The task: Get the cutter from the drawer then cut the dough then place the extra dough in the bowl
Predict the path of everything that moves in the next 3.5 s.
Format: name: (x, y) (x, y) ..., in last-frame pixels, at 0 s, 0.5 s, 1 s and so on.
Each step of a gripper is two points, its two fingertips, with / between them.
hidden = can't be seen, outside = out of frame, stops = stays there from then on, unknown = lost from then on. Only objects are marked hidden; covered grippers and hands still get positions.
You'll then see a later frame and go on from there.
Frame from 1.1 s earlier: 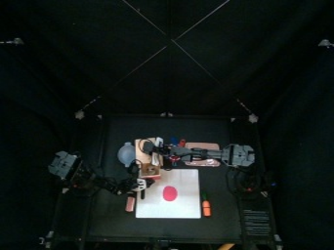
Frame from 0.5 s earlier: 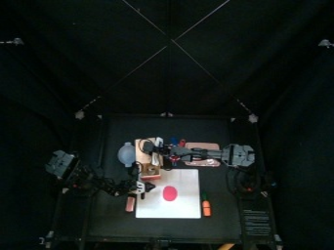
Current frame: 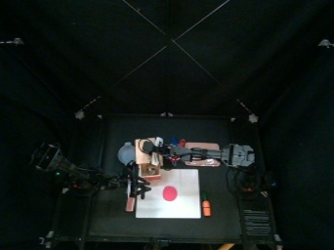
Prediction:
left gripper: (150, 183)/(151, 189) (137, 166)/(137, 174) (134, 153)/(136, 162) (132, 154)/(134, 162) stops
right gripper: (151, 151)/(150, 154) (153, 154)/(152, 160) (152, 166)/(152, 175) (150, 168)/(151, 175) (150, 168)/(150, 175) (150, 170)/(150, 173) (153, 170)/(153, 174) (156, 171)/(156, 174)

